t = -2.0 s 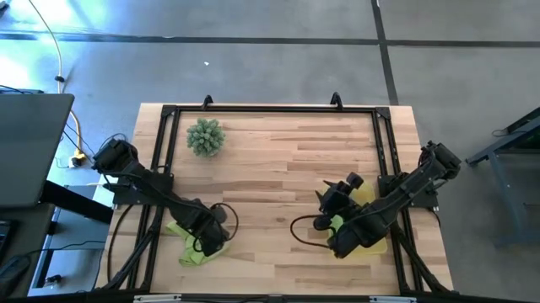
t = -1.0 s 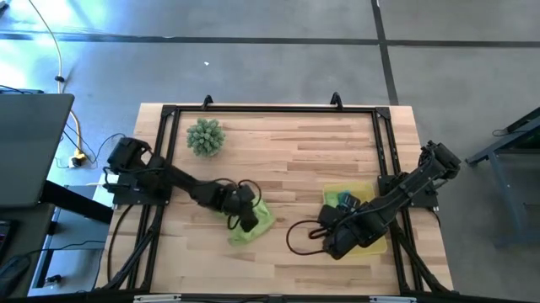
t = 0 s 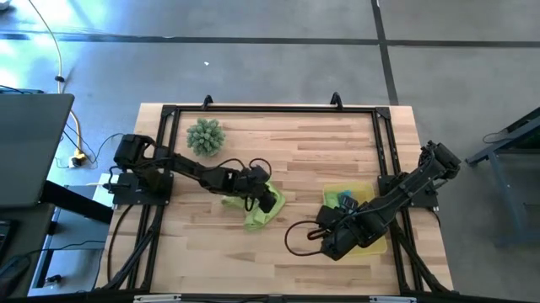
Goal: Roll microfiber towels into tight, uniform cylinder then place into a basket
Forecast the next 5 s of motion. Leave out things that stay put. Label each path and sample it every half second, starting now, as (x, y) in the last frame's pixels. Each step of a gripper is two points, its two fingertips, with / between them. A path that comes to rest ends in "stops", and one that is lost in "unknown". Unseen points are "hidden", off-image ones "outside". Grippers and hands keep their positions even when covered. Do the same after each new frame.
light green microfiber towel: (256, 205) (258, 201) (258, 200) (261, 200) (270, 203) (279, 206) stops
robot's left gripper: (269, 188)/(274, 194) (260, 215)/(265, 222) (246, 203)/(250, 212) (233, 191)/(237, 199) (255, 199)/(260, 206) (265, 206)/(268, 214) (251, 223)/(252, 232) (249, 227)/(250, 236) stops
robot's right gripper: (325, 231)/(329, 221) (323, 232)/(327, 222) (317, 236)/(321, 226) (313, 236)/(318, 226) (295, 226)/(300, 217) (297, 217)/(302, 207) (287, 231)/(288, 221) (284, 230)/(285, 220) (285, 227)/(286, 219) (287, 228)/(288, 223) (286, 228)/(287, 224)

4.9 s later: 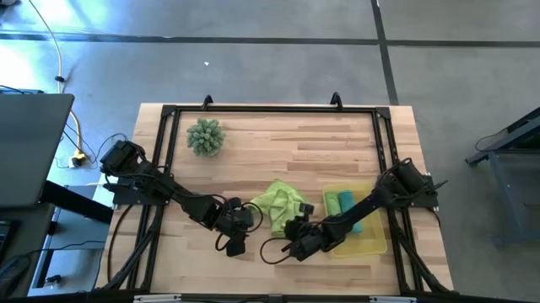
light green microfiber towel: (279, 207) (281, 211) (288, 208) (295, 205) (313, 210) (288, 217) (282, 220) (288, 220) stops
robot's left gripper: (247, 226)/(248, 236) (247, 226)/(248, 236) (262, 214)/(263, 225) (266, 200)/(269, 210) (269, 199)/(273, 209) (274, 202)/(277, 213) (276, 211)/(279, 222) (279, 215)/(281, 224) stops
robot's right gripper: (286, 229)/(287, 224) (288, 229)/(288, 228) (294, 220)/(294, 219) (296, 202)/(296, 202) (312, 202)/(312, 202) (296, 214)/(296, 214) (291, 219)/(290, 216) (293, 223)/(292, 215) (301, 216)/(305, 210) (305, 215)/(307, 211) (299, 207)/(299, 207)

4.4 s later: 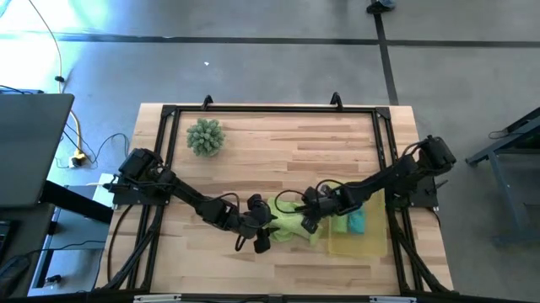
light green microfiber towel: (291, 221) (291, 221) (291, 221) (291, 221) (292, 221) (290, 222) (289, 224) (286, 214) (285, 208) stops
robot's left gripper: (278, 219)/(280, 228) (278, 217)/(280, 227) (279, 217)/(280, 226) (279, 217)/(280, 226) (279, 213)/(281, 223) (288, 202)/(288, 213) (290, 210)/(288, 220) (283, 212)/(283, 223) (286, 207)/(287, 218) (287, 226)/(285, 238) (281, 209)/(282, 220)
robot's right gripper: (304, 215)/(306, 210) (301, 210)/(301, 209) (301, 211)/(304, 204) (302, 209)/(304, 206) (301, 208)/(301, 208) (294, 204)/(294, 204) (294, 200)/(294, 200) (293, 192)/(293, 192) (293, 203)/(293, 203) (292, 193)/(292, 193) (293, 196)/(293, 196)

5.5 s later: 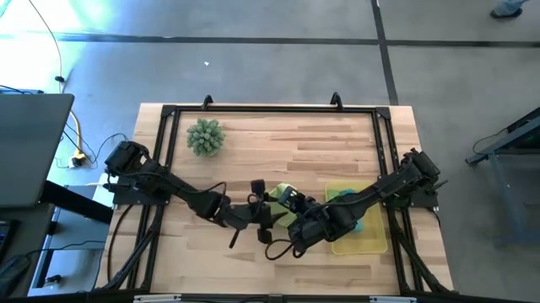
light green microfiber towel: (285, 206) (283, 206) (275, 209) (261, 214) (253, 219) stops
robot's left gripper: (287, 201)/(288, 212) (279, 214)/(279, 224) (270, 217)/(270, 222) (253, 225)/(253, 225) (228, 238)/(228, 238) (234, 236)/(234, 236) (243, 234)/(243, 234) stops
robot's right gripper: (290, 198)/(290, 198) (289, 194)/(289, 194) (289, 194)/(289, 194) (282, 202)/(282, 202) (263, 213)/(263, 213) (269, 214)/(269, 214) (276, 211)/(277, 203) (273, 211)/(275, 204) (271, 219)/(274, 212) (279, 190)/(282, 184) (270, 216)/(272, 209)

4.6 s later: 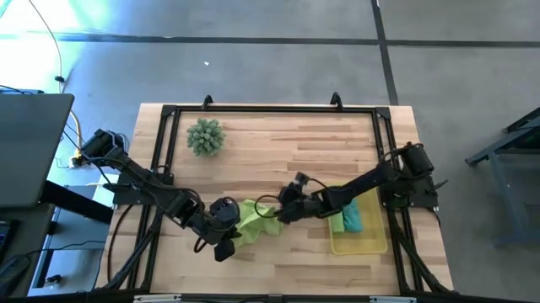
light green microfiber towel: (252, 221) (252, 221) (252, 221) (251, 221) (251, 221) (254, 209) (257, 178) (258, 154) (265, 177) (268, 206) (269, 204)
robot's left gripper: (242, 235)/(242, 235) (242, 235)/(242, 235) (242, 235)/(242, 235) (242, 235)/(242, 235) (241, 235)/(241, 235) (228, 213)/(228, 213) (224, 165)/(224, 165) (226, 134)/(226, 134) (228, 192)/(228, 192) (232, 239)/(232, 239) (237, 214)/(237, 214)
robot's right gripper: (275, 196)/(278, 189) (269, 213)/(272, 206) (278, 198)/(281, 191) (275, 208)/(276, 200) (275, 203)/(275, 202) (284, 186)/(284, 186) (290, 151)/(290, 151) (294, 124)/(294, 124) (295, 190)/(295, 190) (301, 233)/(301, 233) (300, 213)/(300, 213)

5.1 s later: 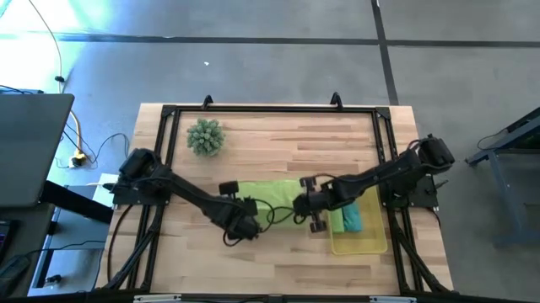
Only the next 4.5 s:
light green microfiber towel: (269, 204) (268, 199) (267, 196) (267, 195) (266, 195) (262, 195) stops
robot's left gripper: (238, 207)/(238, 207) (235, 186)/(235, 186) (235, 180)/(235, 180) (237, 177)/(237, 178) (234, 185)/(234, 185) (229, 184)/(229, 184) stops
robot's right gripper: (300, 207)/(300, 207) (296, 188)/(296, 188) (296, 182)/(296, 182) (295, 180)/(295, 178) (293, 182)/(292, 175) (291, 181)/(291, 177) (290, 181)/(289, 173) (288, 179)/(287, 172) (291, 178)/(291, 177) (290, 189)/(290, 189)

